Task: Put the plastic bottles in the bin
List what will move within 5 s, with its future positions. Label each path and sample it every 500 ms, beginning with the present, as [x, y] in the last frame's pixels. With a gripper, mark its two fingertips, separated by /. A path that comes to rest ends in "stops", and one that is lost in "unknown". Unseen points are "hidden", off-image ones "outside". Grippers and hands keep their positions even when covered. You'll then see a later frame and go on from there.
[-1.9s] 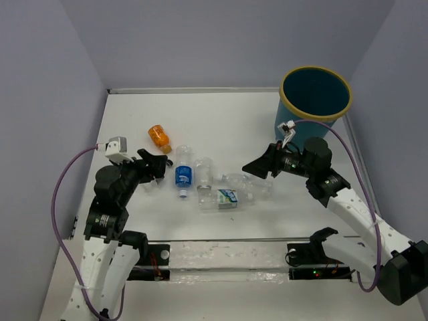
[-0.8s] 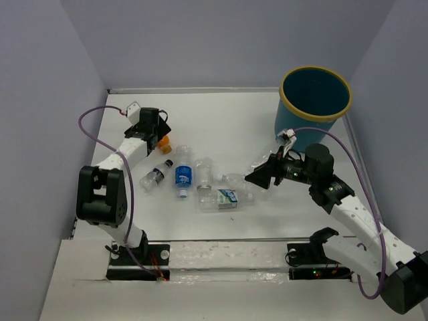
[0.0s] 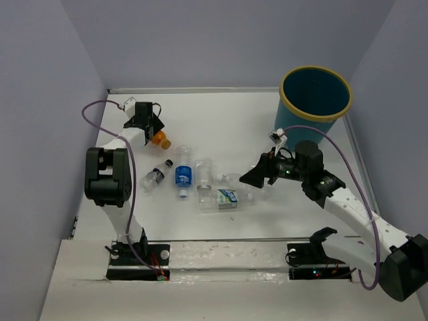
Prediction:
orange bottle: [158, 138] [175, 149] [178, 158] [179, 163] [185, 154] [263, 97] hidden hidden hidden hidden hidden
robot's left gripper: [145, 135]/[157, 126] [165, 137]/[178, 129] [178, 147]/[188, 142] [173, 149]/[183, 145] [165, 143]/[180, 138] [150, 139]/[171, 136] [161, 158]/[182, 158] [159, 164]/[180, 161] [128, 157]/[149, 149] [128, 160]/[149, 152] [130, 161]/[151, 154]
robot's right gripper: [239, 179]/[248, 172] [208, 170]/[218, 160] [183, 176]/[195, 167] [173, 172]/[182, 167] [178, 168]/[184, 165] [250, 103]/[260, 104] [311, 95]/[326, 100] [245, 112]/[268, 111] [185, 168]/[202, 163] [173, 166]/[189, 163] [176, 168]/[188, 166]

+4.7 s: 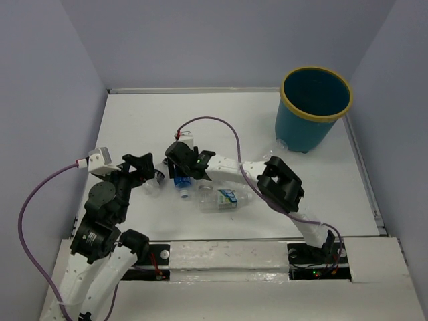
blue-label bottle: [183, 171] [186, 158] [229, 126] [331, 66] [318, 88] hidden hidden hidden hidden hidden hidden
small black-capped bottle: [156, 178] [159, 178] [161, 178] [163, 177] [163, 177] [163, 176] [167, 171] [177, 164] [194, 163] [234, 137] [292, 96]
robot's left gripper: [129, 161]/[150, 153] [129, 161]/[151, 154] [135, 162]/[156, 153] [147, 175]/[167, 162] [145, 187]/[162, 172] [154, 180]/[168, 168] [157, 177]/[168, 168] [174, 163]/[184, 160] [189, 164]/[198, 164] [191, 165]/[204, 166] [189, 173]/[206, 171]
robot's right gripper: [174, 170]/[190, 167] [177, 165]/[188, 163] [201, 120]/[215, 120] [329, 59]/[343, 66] [317, 73]/[336, 81] [272, 88]/[296, 92] [229, 125]/[247, 124] [205, 144]/[219, 143] [190, 152]/[202, 151] [198, 141]/[204, 141] [289, 74]/[298, 78]

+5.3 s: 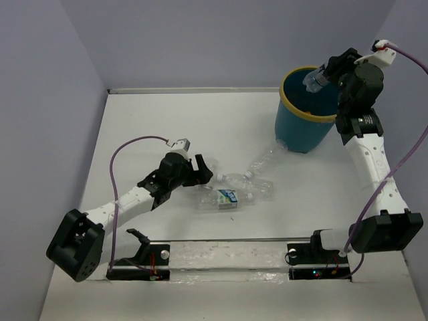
clear wide-mouth bottle: [208, 175] [208, 175] [204, 171] [199, 160] [210, 149] [273, 81] [321, 76] hidden hidden hidden hidden
robot's left gripper: [193, 174]/[211, 173] [195, 176]/[212, 174] [193, 173]/[209, 171] [191, 164]/[206, 164] [193, 163]/[210, 164] [190, 167]/[206, 168] [190, 170]/[207, 171] [169, 145]/[191, 145] [135, 142]/[159, 136] [128, 141]/[152, 134] [129, 141]/[153, 135]
robot's right gripper: [335, 58]/[347, 64] [292, 78]/[316, 84] [225, 131]/[244, 129] [199, 150]/[213, 153] [199, 150]/[204, 150] [294, 49]/[305, 54] [320, 65]/[342, 73] [230, 116]/[248, 105] [207, 202]/[215, 183] [201, 214]/[206, 194] [198, 198]/[203, 184]

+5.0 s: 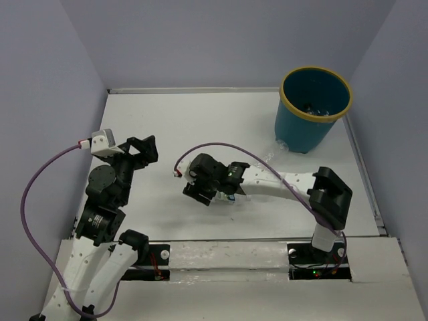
green-and-white-label bottle: [223, 195] [289, 77] [332, 82] [317, 112] hidden hidden hidden hidden [317, 113] hidden [317, 113]
clear unlabelled bottle: [266, 159] [266, 159] [266, 159] [266, 159] [266, 159] [263, 158] [252, 138] [242, 123] [238, 129] [271, 99] [331, 70]
robot's left gripper: [130, 141]/[153, 135] [167, 153]/[184, 152] [193, 167]/[209, 167] [224, 157]/[243, 164] [248, 155]/[264, 166] [254, 158]/[266, 167] [243, 147]/[257, 155] [229, 132]/[245, 139] [228, 137]/[243, 144] [211, 136]/[231, 145] [168, 141]/[192, 146]
robot's right gripper: [198, 198]/[203, 184] [255, 64]/[276, 58] [339, 45]/[357, 52] [323, 74]/[342, 87] [310, 90]/[325, 101] [297, 108]/[310, 115] [295, 112]/[307, 117] [241, 121]/[252, 121] [235, 120]/[242, 120] [268, 83]/[280, 84] [336, 56]/[351, 65]

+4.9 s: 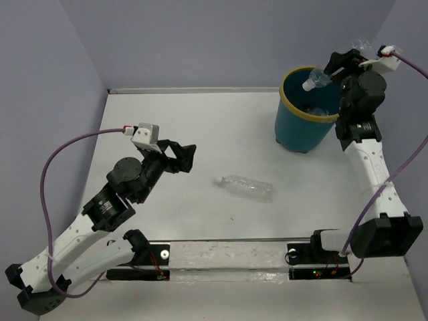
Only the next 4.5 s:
clear unlabelled bottle: [338, 65] [305, 90] [299, 94] [297, 95] [296, 96] [296, 96] [296, 95] [295, 94] [297, 97] [299, 98]
clear bottle with blue-and-white cap: [245, 186] [245, 186] [246, 186] [246, 187] [264, 159] [313, 95] [329, 80] [318, 96] [322, 96] [326, 95]
robot's left gripper: [170, 140]/[194, 145] [161, 142]/[186, 147] [160, 142]/[185, 145] [159, 142]/[184, 144] [162, 143]/[187, 147] [167, 144]/[191, 150] [167, 145]/[192, 150] [168, 145]/[192, 150] [165, 144]/[190, 148] [166, 142]/[190, 145]
robot's right gripper: [338, 52]/[353, 61] [325, 65]/[347, 77] [240, 139]/[259, 130] [234, 192]/[246, 176] [227, 157]/[237, 147] [322, 47]/[342, 50] [330, 71]/[343, 81] [322, 70]/[335, 84] [323, 70]/[339, 80] [286, 141]/[294, 134]

